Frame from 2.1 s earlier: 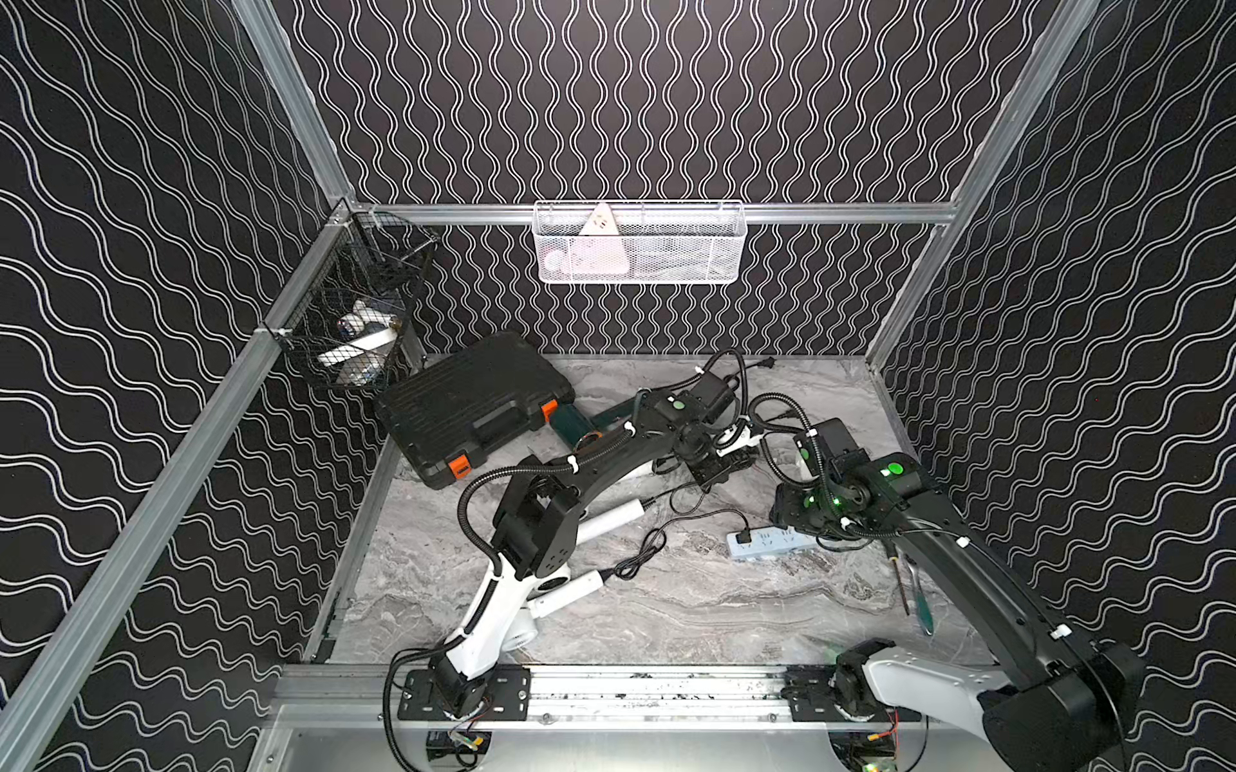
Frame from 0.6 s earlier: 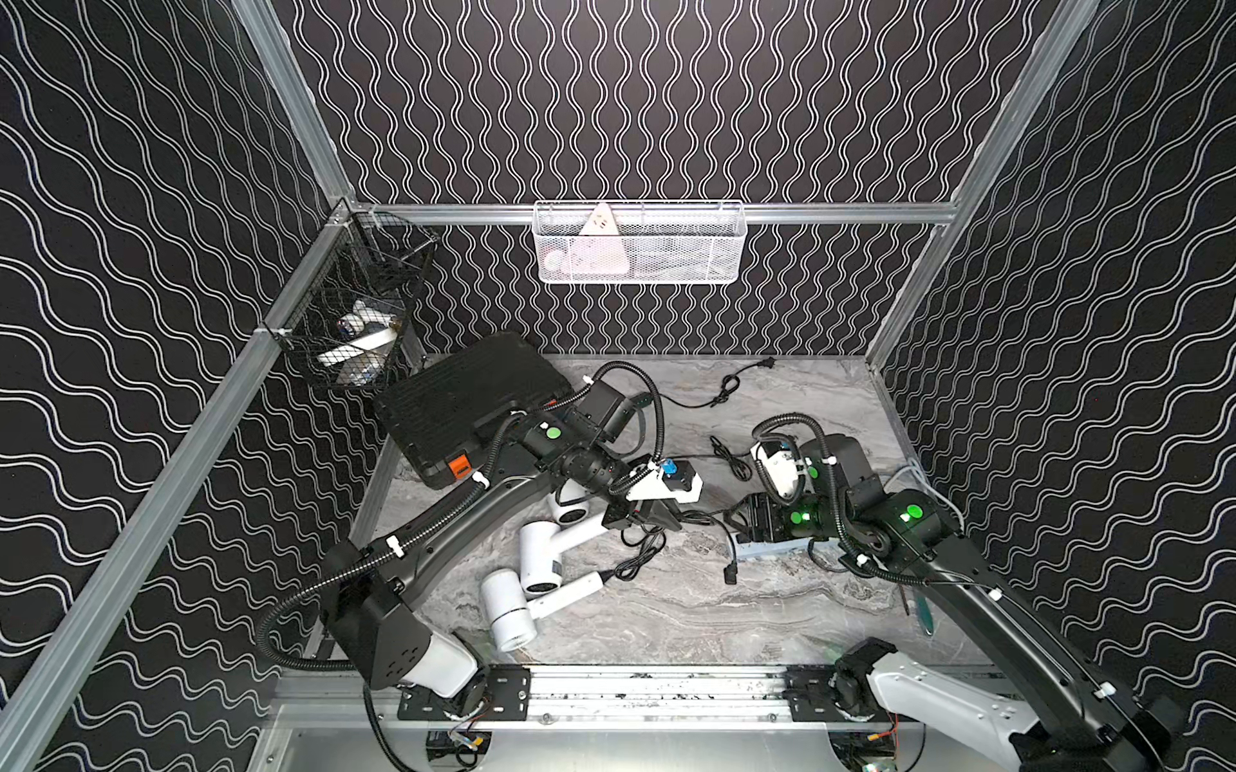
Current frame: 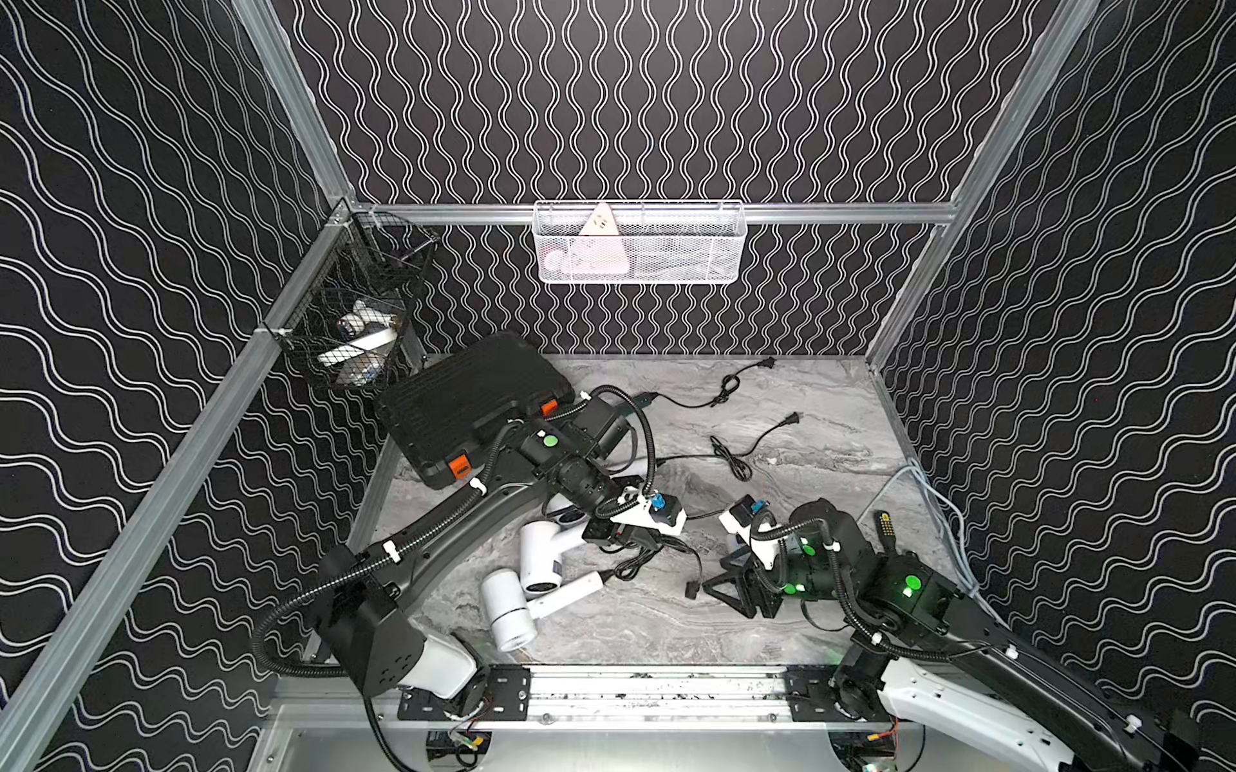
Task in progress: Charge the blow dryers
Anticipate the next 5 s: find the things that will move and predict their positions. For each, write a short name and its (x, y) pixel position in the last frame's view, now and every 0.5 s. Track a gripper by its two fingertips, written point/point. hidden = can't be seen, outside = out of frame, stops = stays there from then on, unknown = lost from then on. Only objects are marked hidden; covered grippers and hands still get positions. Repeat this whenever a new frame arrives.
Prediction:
black blow dryer plug: (691, 589) (689, 596) (684, 593) (683, 594) (678, 599) (676, 595) (683, 589) (681, 593) (680, 598) (683, 596) (691, 553)
robot's left gripper: (658, 541)/(655, 547) (658, 539)/(656, 544) (659, 541)/(657, 546) (658, 541)/(655, 547) (657, 542)/(655, 547) (659, 540)/(656, 545) (659, 540)/(656, 546) (659, 540)/(656, 546) (659, 540)/(656, 545) (659, 536)/(657, 542) (665, 508)/(663, 518)
robot's right gripper: (704, 586)/(721, 564) (682, 599)/(695, 573) (685, 598)/(696, 567) (673, 600)/(681, 573) (675, 605)/(682, 581) (675, 606)/(682, 585) (676, 596)/(685, 573) (672, 597)/(679, 578) (675, 596)/(680, 584) (678, 592)/(679, 591) (687, 530)/(690, 528)

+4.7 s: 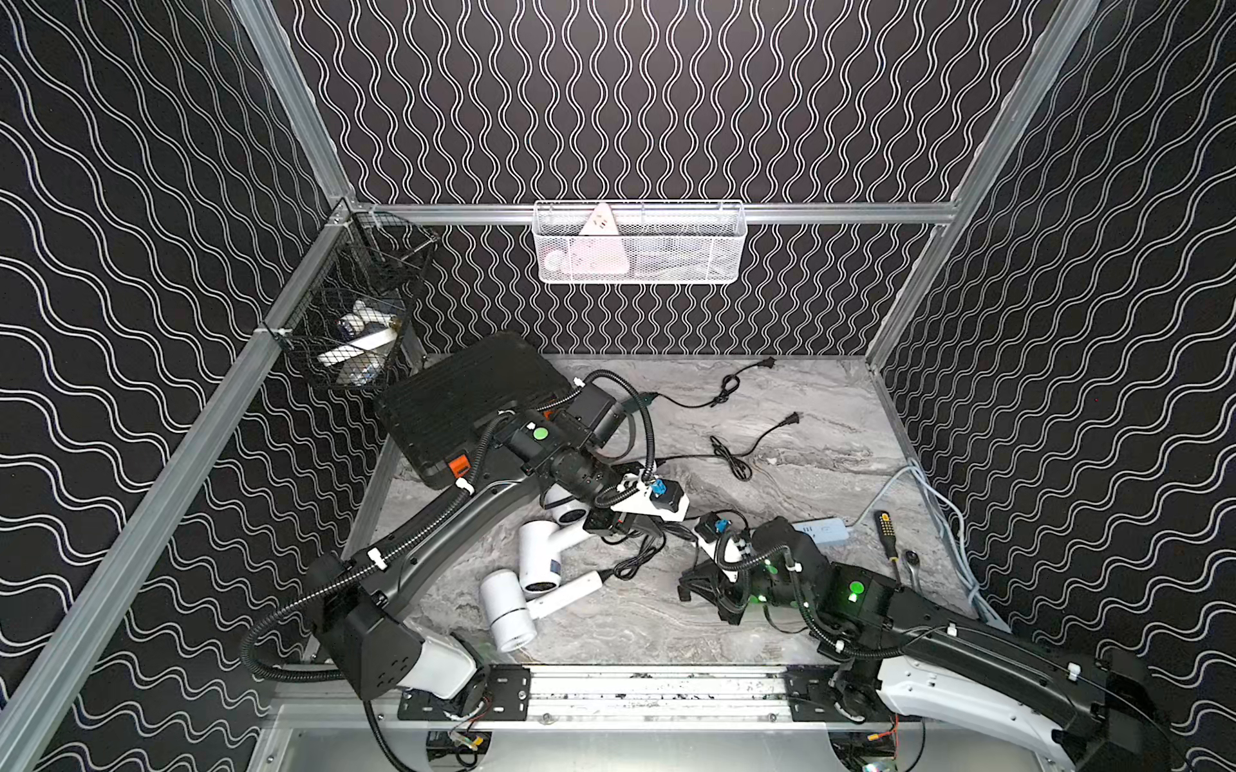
black blow dryer plug: (686, 593) (695, 527) (692, 543) (694, 546) (697, 549) (701, 563) (704, 577) stops
robot's left gripper: (661, 528)/(659, 534) (667, 487)/(668, 509) (675, 485)/(680, 499) (676, 492)/(676, 495) (671, 493)/(672, 495) (675, 488)/(675, 491) (674, 516)/(673, 519) stops
robot's right gripper: (681, 580)/(683, 577) (692, 512)/(696, 511) (690, 526)/(693, 525) (692, 528)/(695, 527) (694, 527)/(697, 526) (691, 541)/(723, 529) (686, 551)/(706, 531) (688, 562)/(703, 550) stops

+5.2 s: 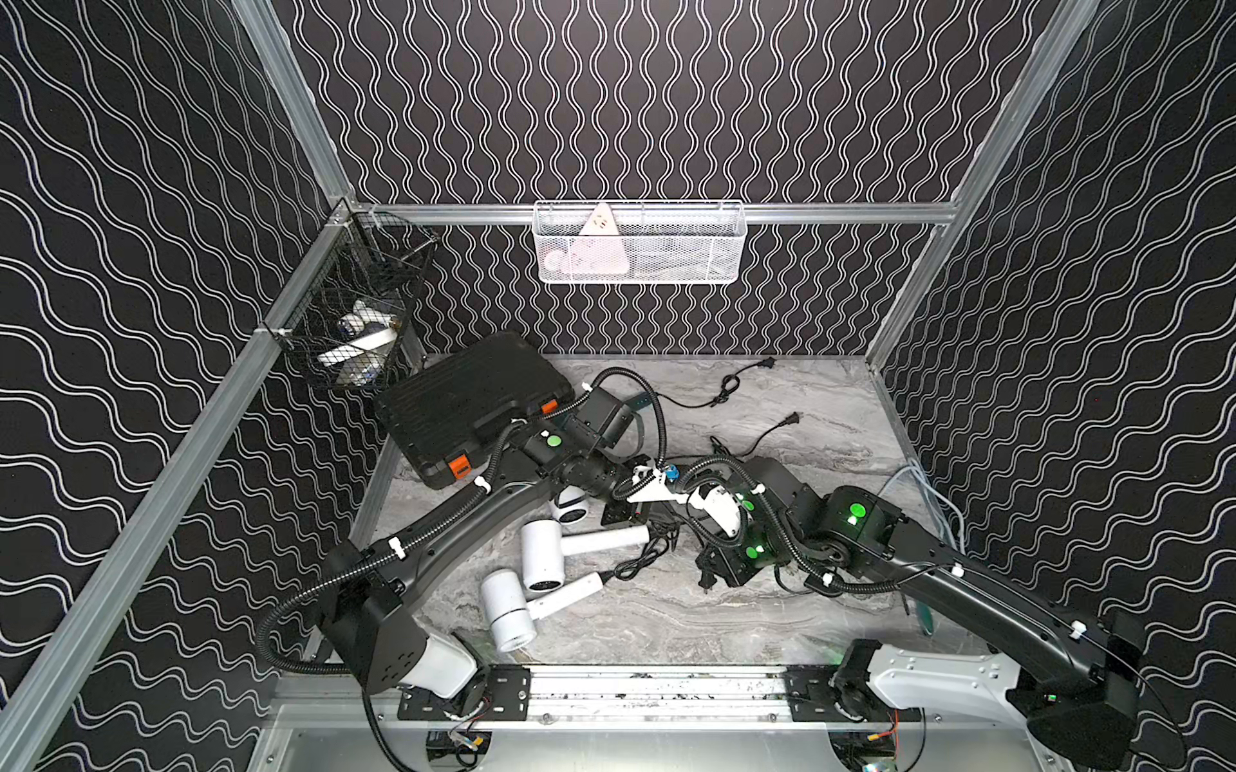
black blow dryer plug: (707, 579) (727, 524) (747, 470) (758, 456) (762, 469) (767, 482) (765, 481) (769, 479) (774, 490) stops
robot's left gripper: (673, 517)/(672, 520) (673, 511)/(673, 515) (666, 440)/(676, 465) (647, 463)/(662, 481) (645, 492)/(658, 505) (649, 514)/(661, 526) (648, 506)/(662, 517) (646, 505)/(660, 517) (636, 522)/(650, 533) stops
robot's right gripper: (698, 564)/(703, 560) (700, 555)/(703, 554) (723, 464)/(727, 465) (756, 478)/(759, 479) (761, 510)/(764, 510) (763, 501)/(766, 501) (762, 496)/(766, 496) (768, 492)/(772, 492) (771, 506)/(775, 507) stops

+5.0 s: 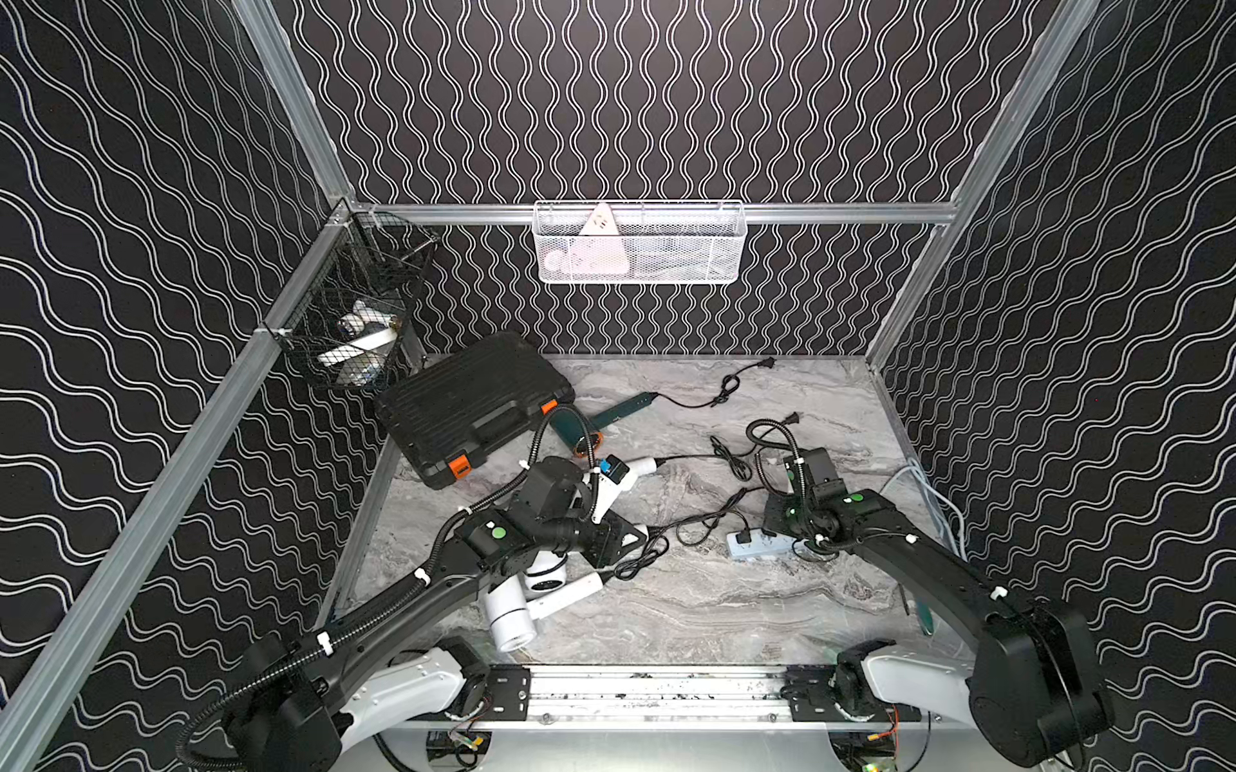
light blue power strip: (788, 538) (788, 538) (788, 538) (788, 538) (788, 538) (788, 538) (788, 538) (789, 537) (791, 532) (781, 536) (762, 541)
black blow dryer plug: (771, 496) (771, 497) (772, 497) (772, 496) (772, 494) (785, 486) (791, 483) (796, 483) (797, 486) (787, 495) (751, 514)
robot's left gripper: (633, 529)/(645, 540) (633, 528)/(646, 539) (633, 527)/(646, 538) (633, 525)/(646, 536) (643, 527)/(657, 540) (714, 556)/(729, 574) (724, 556)/(739, 582) (719, 531)/(741, 566) (733, 530)/(747, 553) (719, 540)/(728, 558) (706, 545)/(714, 565)
robot's right gripper: (772, 515)/(776, 516) (772, 513)/(775, 514) (768, 503)/(772, 504) (769, 499)/(773, 499) (769, 503)/(772, 503) (787, 490)/(790, 491) (790, 488)/(794, 488) (797, 487)/(801, 488) (798, 489)/(801, 490) (791, 495)/(795, 495) (740, 513)/(744, 514)

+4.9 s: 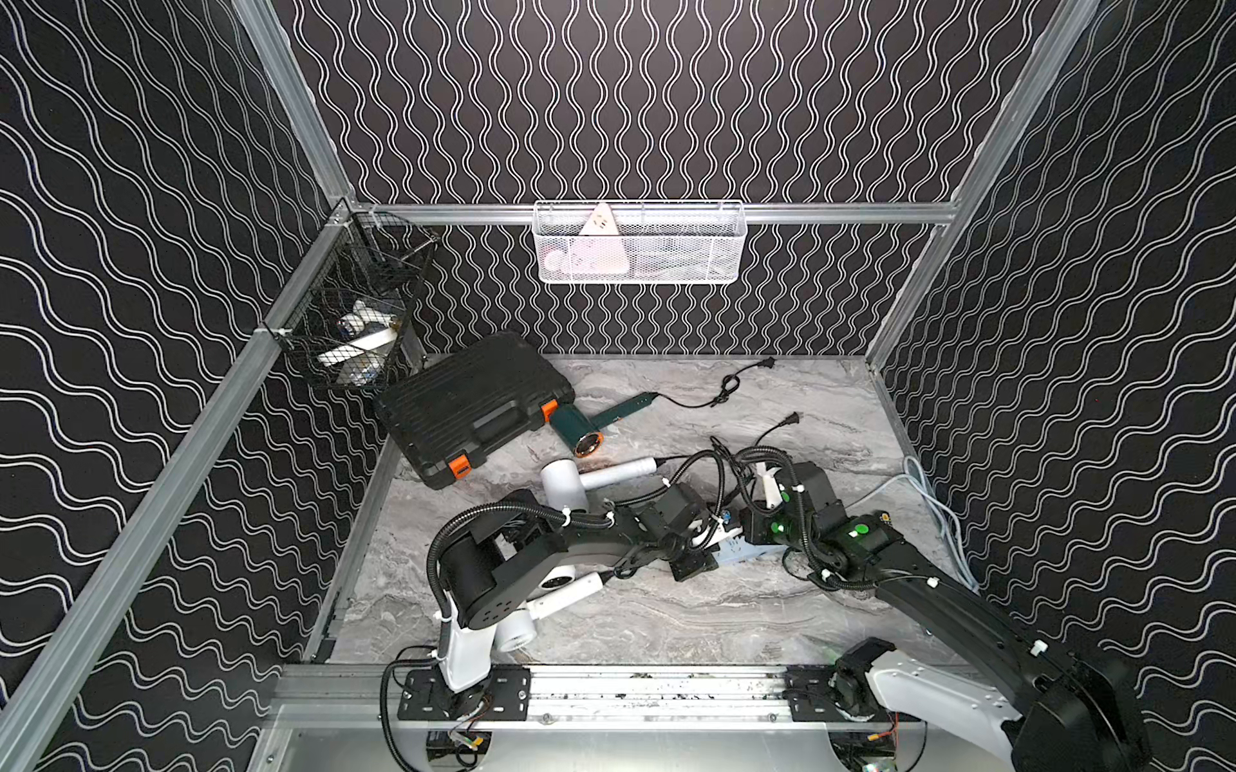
black blow dryer plug: (751, 513) (749, 518) (747, 521) (746, 524) (744, 526) (741, 528) (738, 533) (736, 538) stops
robot's left gripper: (706, 546)/(714, 566) (704, 528)/(719, 561) (697, 497)/(719, 531) (654, 500)/(677, 529) (649, 504)/(672, 533) stops
robot's right gripper: (742, 513)/(746, 514) (739, 514)/(743, 514) (739, 523)/(743, 523) (737, 522)/(740, 523) (739, 517)/(742, 517) (735, 520)/(738, 520) (731, 523)/(734, 523) (734, 531)/(738, 531) stops

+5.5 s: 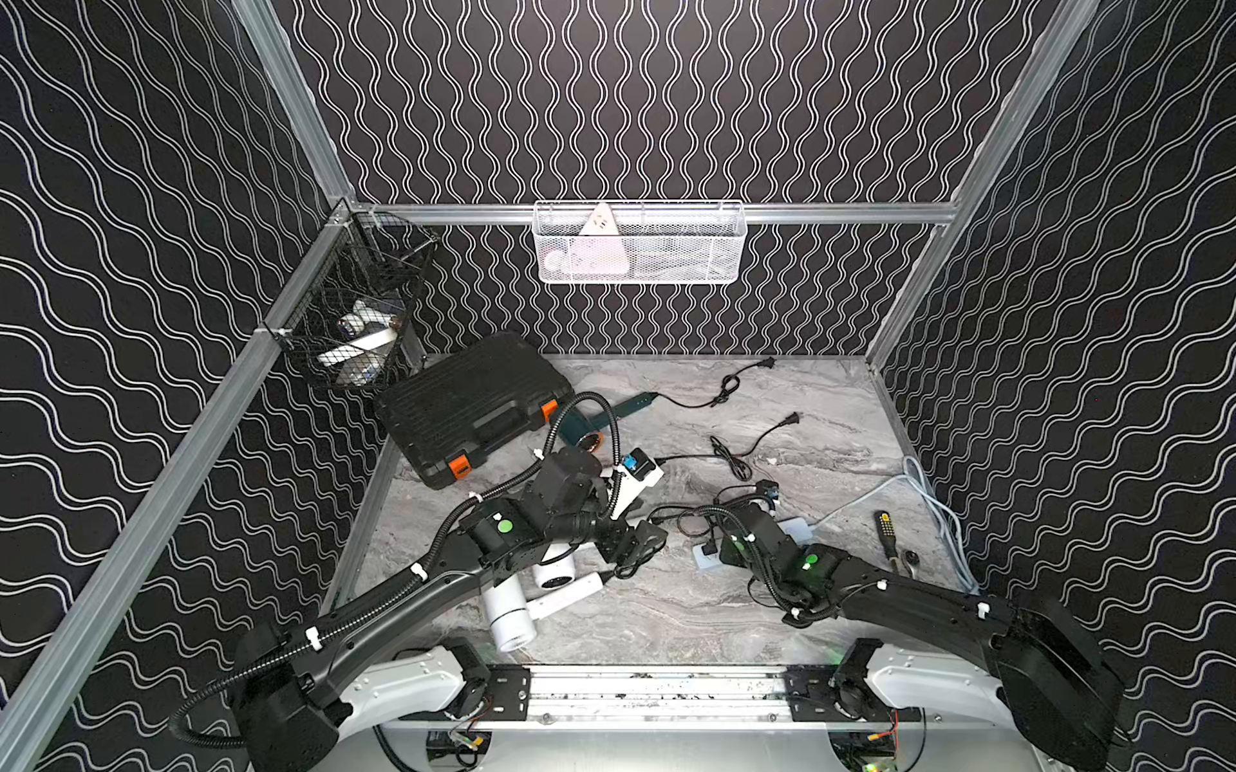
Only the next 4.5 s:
black blow dryer plug: (792, 419) (792, 419) (792, 419) (792, 419) (790, 420) (788, 423) (777, 411) (767, 400) (739, 440) (699, 515)
white blow dryer: hidden hidden (587, 484) (587, 484) (586, 484) (583, 484) (575, 482) (567, 480) (557, 483) (545, 489)
robot's left gripper: (642, 505)/(666, 536) (639, 507)/(662, 538) (679, 483)/(703, 510) (722, 432)/(745, 453) (738, 441)/(760, 459) (736, 448)/(751, 461) (727, 454)/(728, 455) (714, 399)/(716, 401) (656, 450)/(657, 453) (636, 498)/(637, 501)
robot's right gripper: (732, 537)/(735, 538) (735, 495)/(781, 501) (783, 482)/(826, 503) (793, 480)/(830, 507) (799, 481)/(836, 508) (798, 482)/(834, 509) (798, 484)/(833, 511) (804, 481)/(839, 506) (751, 490)/(788, 497) (710, 528)/(735, 523)

